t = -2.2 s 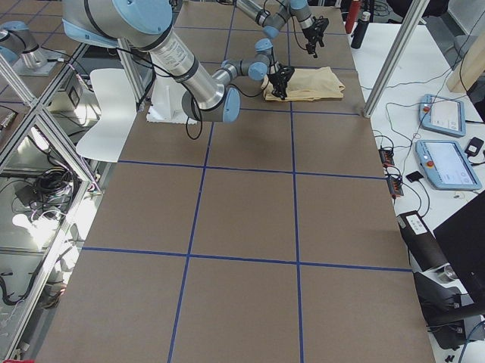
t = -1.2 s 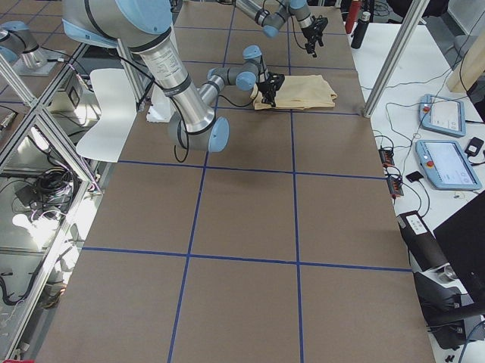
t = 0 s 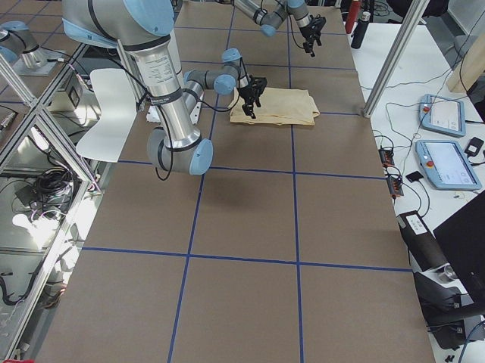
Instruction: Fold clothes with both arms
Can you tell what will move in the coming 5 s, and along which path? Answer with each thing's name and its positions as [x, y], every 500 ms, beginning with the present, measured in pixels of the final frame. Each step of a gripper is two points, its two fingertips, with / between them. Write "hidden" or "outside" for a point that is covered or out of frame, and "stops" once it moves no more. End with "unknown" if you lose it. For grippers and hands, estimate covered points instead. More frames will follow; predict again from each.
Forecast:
robot's left gripper: [320, 46]/[314, 57] [320, 47]/[314, 57] [319, 47]/[313, 57] [319, 47]/[312, 58] [312, 48]/[306, 57] [273, 58]/[270, 62] [244, 75]/[243, 79] [236, 85]/[237, 88] stops
robot's right gripper: [259, 109]/[255, 119] [261, 112]/[258, 121] [258, 119]/[257, 126] [253, 134]/[252, 140] [253, 119]/[252, 129] [251, 107]/[247, 121] [247, 113]/[245, 129] stops

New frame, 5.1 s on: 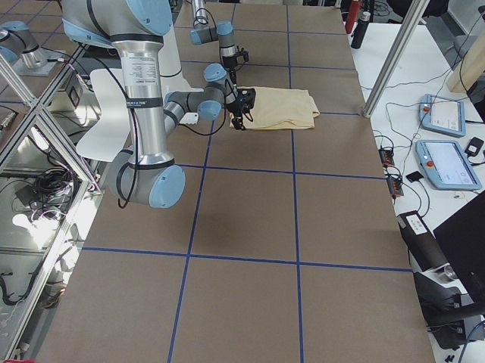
pale yellow shirt: [272, 108] [272, 108] [272, 108] [272, 108] [272, 108] [272, 108] [273, 108] [273, 107] [268, 107] [258, 109] [253, 110]
robot's left gripper: [235, 88]/[236, 90] [236, 89]/[236, 89] [236, 89]/[236, 89] [236, 88]/[236, 88] [236, 88]/[236, 88] [237, 88]/[237, 88] [237, 87]/[237, 87] [236, 86]/[236, 86] [226, 74]/[226, 74] [216, 66]/[216, 66] [237, 75]/[237, 75]
robot's right gripper: [247, 114]/[244, 130] [247, 115]/[244, 130] [248, 103]/[240, 116] [242, 105]/[232, 115] [238, 109]/[228, 118] [237, 109]/[228, 117] [235, 112]/[232, 115] [238, 107]/[238, 107] [225, 94]/[224, 95] [216, 89]/[215, 89] [246, 99]/[246, 99]

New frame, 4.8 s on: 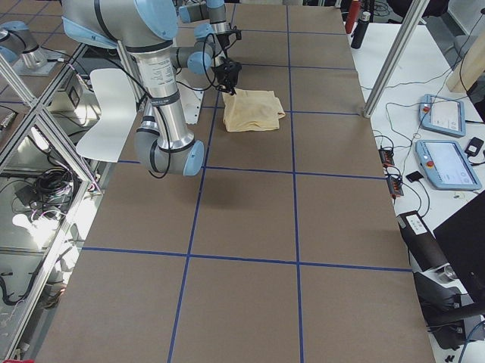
robot's left gripper: [227, 73]/[227, 74] [256, 75]/[256, 76] [270, 83]/[270, 83] [277, 83]/[276, 84] [284, 69]/[280, 77] [293, 44]/[286, 52] [301, 8]/[293, 17] outside/[290, 2] outside/[285, 1] outside outside
robot's right gripper: [235, 96]/[234, 96] [262, 101]/[261, 101] [273, 104]/[272, 104] [287, 107]/[283, 111] [292, 97]/[282, 109] [295, 108]/[289, 121] [291, 155]/[292, 173] [260, 214]/[263, 239] [231, 237]/[231, 264] [238, 230]/[237, 256] [242, 227]/[240, 253]

